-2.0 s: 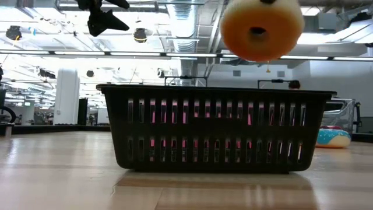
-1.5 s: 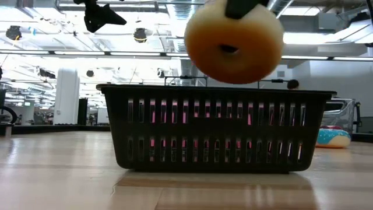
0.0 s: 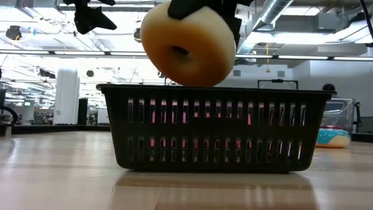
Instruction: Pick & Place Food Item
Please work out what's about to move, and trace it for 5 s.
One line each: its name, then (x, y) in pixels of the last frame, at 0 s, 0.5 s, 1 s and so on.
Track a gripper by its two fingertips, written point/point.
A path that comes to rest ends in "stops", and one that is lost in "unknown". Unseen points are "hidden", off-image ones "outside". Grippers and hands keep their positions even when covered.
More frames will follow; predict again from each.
black plastic basket: (216, 128) (216, 128) (216, 128) (216, 128) (214, 129) (213, 129) (213, 129) (202, 129) stops
toy donut with pale teal icing: (188, 44) (188, 66) (187, 87) (179, 88) (177, 95) (179, 86) (173, 85) (154, 108) (150, 114) stops
robot's left gripper: (116, 29)/(114, 7) (116, 29)/(114, 7) (113, 28)/(112, 6) (113, 28)/(111, 5) (112, 27)/(109, 3) (112, 27)/(109, 3) (112, 27)/(110, 3) (109, 24)/outside stops
robot's right gripper: (175, 22)/(179, 51) (164, 58)/(169, 82) (181, 78)/(183, 99) (172, 71)/(174, 95) (160, 65)/(167, 98) (175, 50)/(177, 91) (158, 46)/(164, 86) (163, 55)/(170, 90) (157, 62)/(167, 92) (143, 46)/(153, 75) (145, 58)/(160, 86)

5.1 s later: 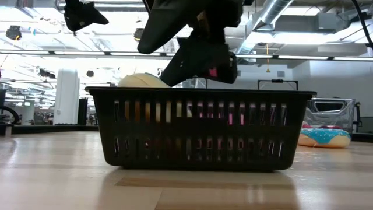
black plastic basket: (200, 129) (197, 129) (195, 129) stops
robot's left gripper: (108, 24)/outside (108, 23)/outside (108, 23)/outside (105, 29)/(103, 4) (116, 27)/outside (117, 24)/outside stops
robot's right gripper: (146, 54)/(162, 84) (151, 80)/(166, 98) (134, 62)/(149, 82) (324, 71)/(318, 80) outside outside outside outside outside outside outside

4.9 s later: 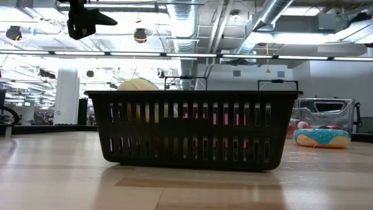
toy donut with purple icing: hidden hidden hidden (275, 30) (203, 44) (198, 75) (195, 86) (196, 83) (195, 76) (190, 74) (186, 73)
robot's left gripper: (116, 24)/outside (116, 24)/outside (117, 24)/outside (117, 24)/outside (114, 25)/outside (109, 22)/outside stops
robot's right gripper: outside outside outside (230, 4)/(243, 31) outside/(178, 32) (163, 52)/(184, 85) (161, 57)/(182, 89) (159, 51)/(183, 90) (158, 49)/(183, 87) (155, 36)/(178, 74) (154, 32)/(179, 75)

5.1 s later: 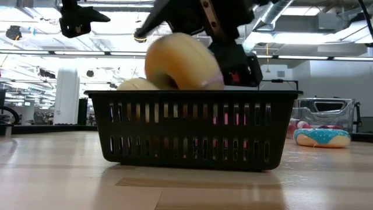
black plastic basket: (192, 130) (192, 130) (191, 130) (182, 130) stops
toy donut with pale teal icing: (147, 117) (148, 116) (147, 116) (138, 116) stops
toy donut with purple icing: (185, 72) (191, 89) (194, 104) (187, 112) stops
robot's left gripper: (109, 21)/outside (108, 20)/outside (106, 18)/outside (105, 17)/outside (105, 17)/outside (109, 27)/outside (114, 27)/outside (117, 23)/outside stops
robot's right gripper: (146, 38)/(175, 83) (149, 50)/(181, 94) (158, 47)/(192, 91) (157, 54)/(190, 94) (169, 51)/(200, 87) (304, 50)/(317, 60) (307, 105)/(317, 105) (315, 120)/(326, 121) (310, 128)/(319, 129) (307, 138)/(314, 137) (311, 145)/(318, 143)

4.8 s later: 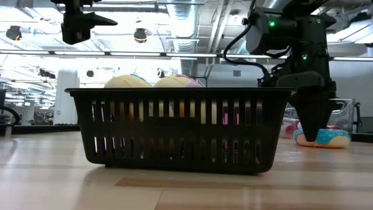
toy donut with blue sprinkled icing: (322, 138) (323, 139) (325, 140) (325, 140) (325, 140) (325, 140) (325, 140) (327, 139) (302, 71) (254, 44) (230, 36)
robot's left gripper: (117, 24)/outside (117, 24)/outside (117, 24)/outside (118, 24)/outside (118, 21)/outside (118, 20)/outside (117, 19)/outside (117, 18)/outside (117, 18)/outside (116, 17)/outside (114, 12)/outside
robot's right gripper: (310, 142)/(317, 141) (316, 149)/(325, 149) (309, 63)/(319, 78) (320, 115)/(330, 121) (315, 133)/(323, 135) (310, 138)/(318, 139) (308, 139)/(318, 140) (317, 150)/(323, 149) (285, 72)/(294, 84) outside/(233, 20) outside/(214, 38)

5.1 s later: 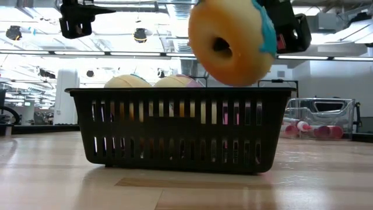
toy donut with purple icing: (186, 114) (186, 114) (186, 114) (189, 113) (195, 112) (190, 112) stops
toy donut with blue sprinkled icing: (233, 40) (242, 55) (199, 71) (221, 78) (240, 93) (248, 103) stops
robot's left gripper: (114, 12)/outside (110, 6)/outside (110, 7)/outside (108, 6)/outside (109, 6)/outside (108, 9)/outside outside (105, 22)/(101, 2) (99, 63)/(95, 51) (102, 75)/(101, 64) (101, 84)/(101, 75)
robot's right gripper: outside/(218, 45) (203, 22)/(232, 66) (183, 6)/(212, 53) (193, 19)/(223, 62) (231, 51)/(258, 84) (252, 40)/(271, 61) (327, 58)/(345, 66) (323, 18)/(335, 41) (320, 21)/(331, 42) (326, 12)/(331, 36) (232, 2)/(232, 21)

